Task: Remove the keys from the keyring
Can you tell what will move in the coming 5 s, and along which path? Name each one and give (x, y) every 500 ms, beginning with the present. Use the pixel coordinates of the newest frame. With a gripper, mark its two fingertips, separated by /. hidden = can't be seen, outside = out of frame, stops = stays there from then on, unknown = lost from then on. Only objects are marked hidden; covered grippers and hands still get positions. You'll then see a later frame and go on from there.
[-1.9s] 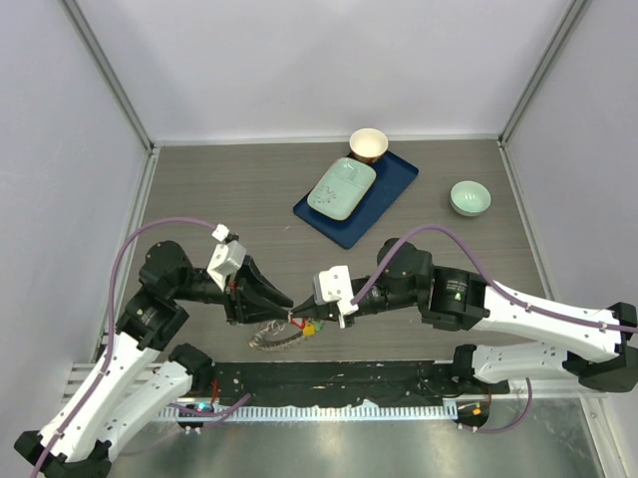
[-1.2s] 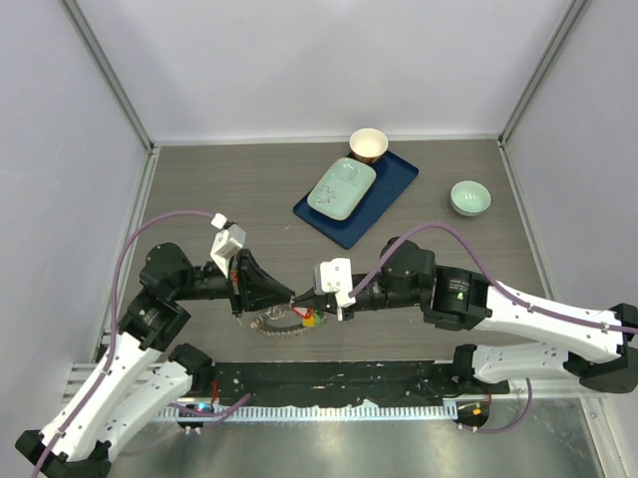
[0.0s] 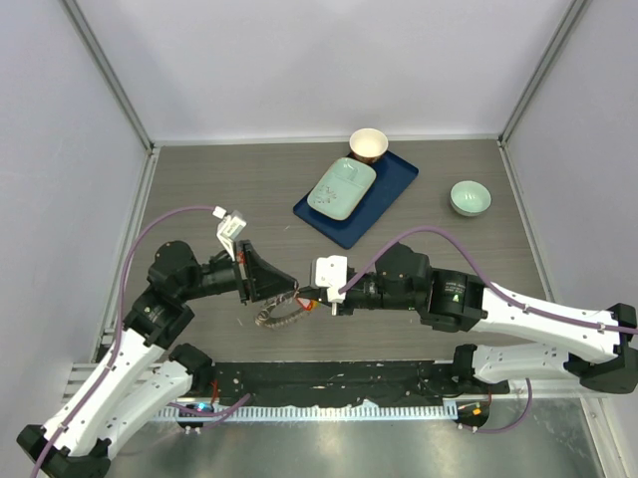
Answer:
large metal keyring with colored key tags: (283, 310) (288, 304) (287, 310) (287, 317) (286, 321) (287, 318) (295, 316) (302, 315) (301, 319) (300, 334) (296, 340)
robot's left gripper: (296, 281)/(296, 281) (294, 280)/(294, 280) (295, 284)/(295, 284) (300, 293)/(300, 293) (297, 295)/(297, 296) (297, 294)/(297, 294) (295, 299)/(295, 299) (294, 287)/(294, 287) (291, 281)/(292, 290) (289, 271)/(291, 298) (296, 287)/(293, 314)
robot's right gripper: (298, 293)/(298, 293) (300, 289)/(300, 289) (302, 291)/(302, 291) (302, 298)/(302, 298) (301, 299)/(301, 299) (306, 296)/(306, 296) (306, 289)/(306, 289) (304, 294)/(304, 294) (302, 298)/(302, 298) (310, 314)/(310, 314) (304, 318)/(304, 318)

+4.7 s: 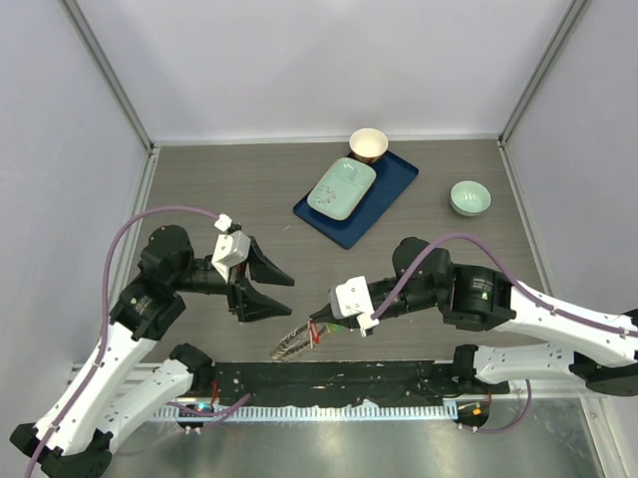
large metal keyring with colored key tags: (299, 342) (294, 339) (289, 337) (288, 335) (284, 334) (284, 332) (285, 327) (285, 322) stops
robot's left gripper: (294, 283)/(291, 310) (297, 288)/(292, 315) (297, 292)/(293, 313) (295, 296)/(292, 315) (296, 296)/(294, 313) (296, 300)/(293, 317) (296, 305)/(296, 305) (296, 295)/(296, 295) stops
robot's right gripper: (310, 318)/(310, 318) (301, 319)/(301, 319) (298, 318)/(298, 318) (296, 317)/(296, 317) (293, 315)/(293, 315) (293, 315)/(293, 315) (294, 312)/(294, 312) (297, 308)/(297, 308) stops

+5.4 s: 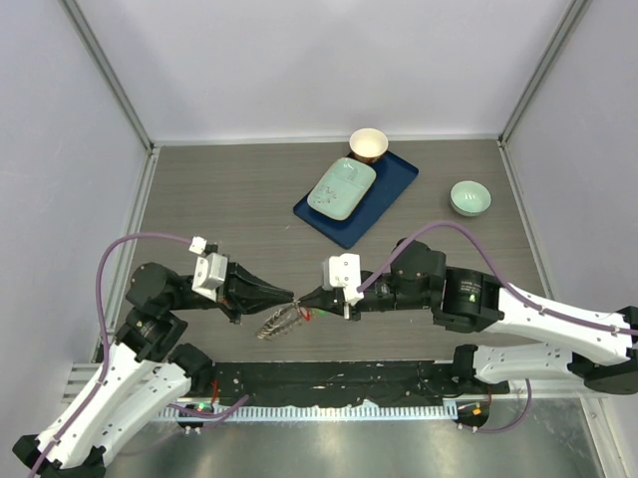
large metal keyring with colored key tags: (284, 320) (293, 323) (294, 321) (292, 318) (295, 304) (297, 286) (295, 273) (293, 267) (295, 262) (299, 265) (300, 269)
robot's left gripper: (293, 296)/(293, 296) (293, 296)/(293, 296) (294, 297)/(294, 297) (295, 288)/(295, 289) (283, 256)/(290, 291) (288, 255)/(292, 259) (274, 248)/(282, 254) (276, 240)/(287, 245) (271, 248)/(285, 256) (280, 246)/(295, 256) (293, 240)/(306, 251)
robot's right gripper: (300, 298)/(300, 298) (301, 297)/(301, 297) (299, 289)/(299, 289) (300, 283)/(300, 283) (304, 271)/(304, 271) (306, 258)/(306, 258) (306, 246)/(306, 246) (299, 236)/(299, 236) (302, 235)/(302, 235) (307, 239)/(307, 239) (308, 242)/(308, 242)

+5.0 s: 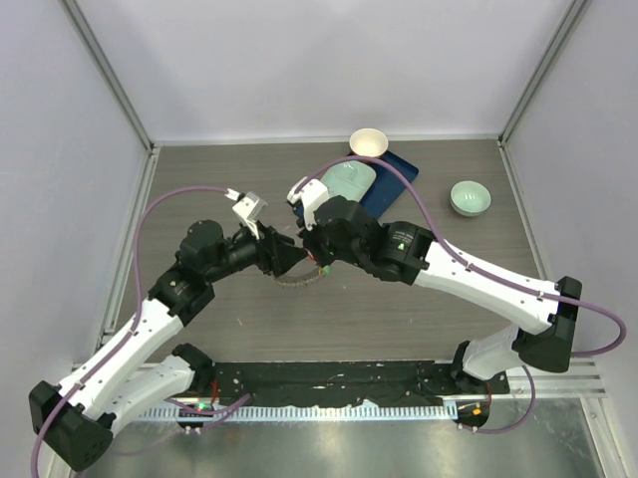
large metal keyring with colored key tags: (300, 269) (300, 266) (306, 260) (308, 265) (315, 264) (309, 262) (310, 264) (313, 265) (317, 260) (315, 265) (313, 267)
robot's left gripper: (294, 241)/(306, 250) (302, 245)/(303, 245) (298, 245)/(298, 245) (300, 242)/(305, 247) (309, 249)/(313, 251) (307, 241)/(311, 242) (312, 242)/(317, 244) (315, 242)/(315, 242) (308, 241)/(309, 241) (310, 242)/(316, 248) (301, 243)/(313, 257)
robot's right gripper: (307, 242)/(307, 242) (307, 241)/(307, 241) (315, 237)/(315, 237) (319, 239)/(319, 239) (321, 240)/(321, 240) (319, 239)/(319, 239) (318, 239)/(318, 239) (319, 239)/(319, 239) (324, 237)/(324, 237) (322, 241)/(322, 241) (320, 244)/(320, 244)

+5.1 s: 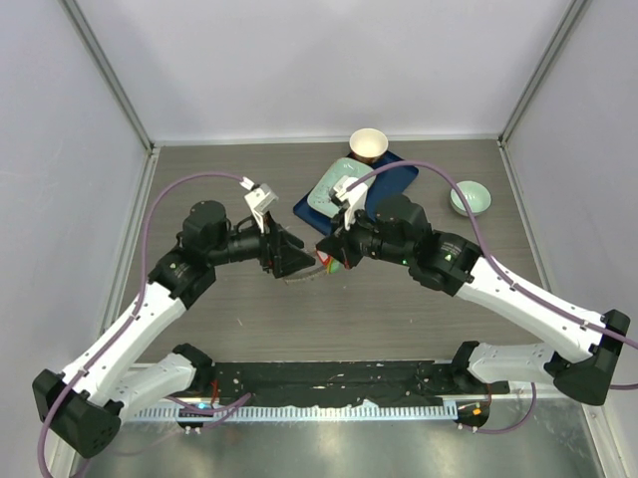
large metal keyring with colored key tags: (312, 267) (314, 269) (311, 265) (305, 262) (307, 265) (307, 265) (307, 264) (309, 266) (313, 275) (320, 295) (319, 288)
robot's left gripper: (303, 244)/(314, 259) (307, 251)/(314, 261) (312, 257)/(312, 258) (307, 256)/(308, 258) (307, 262)/(307, 264) (307, 261)/(308, 263) (307, 261)/(308, 263) (309, 262)/(309, 264) (308, 257)/(310, 267) (308, 253)/(312, 268) (307, 250)/(313, 267)
robot's right gripper: (319, 244)/(319, 244) (320, 244)/(320, 244) (320, 244)/(320, 244) (319, 247)/(319, 247) (316, 253)/(316, 253) (321, 259)/(321, 259) (321, 263)/(321, 263) (321, 262)/(321, 262) (324, 262)/(324, 262) stops

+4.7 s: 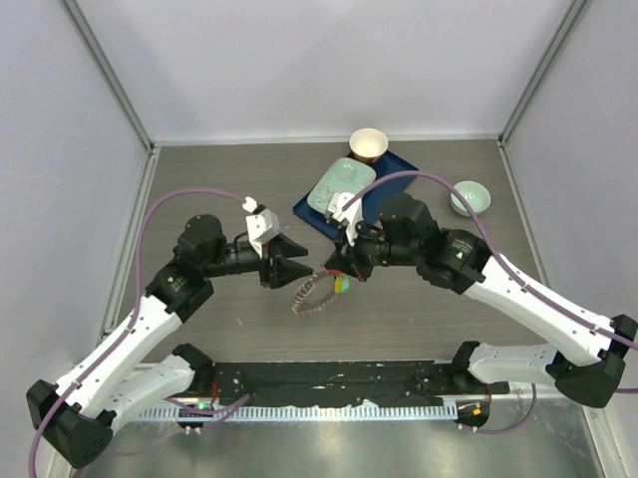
large metal keyring with colored key tags: (318, 293) (320, 284) (320, 283) (325, 277) (326, 280) (324, 286) (322, 292) (327, 292) (326, 293) (318, 297) (316, 298)
robot's left gripper: (308, 253)/(313, 270) (313, 250)/(317, 265) (320, 257)/(322, 268) (322, 265)/(322, 266) (323, 269)/(323, 270) (323, 273)/(323, 273) (327, 274)/(327, 274) (332, 274)/(332, 274) (326, 271)/(326, 272) stops
robot's right gripper: (327, 264)/(327, 264) (325, 262)/(325, 262) (324, 262)/(324, 262) (324, 261)/(324, 261) (325, 264)/(325, 264) (326, 266)/(326, 266) (326, 257)/(332, 245) (342, 231)/(349, 223) (344, 289)/(348, 272) (333, 283)/(336, 268) (329, 278)/(331, 269)

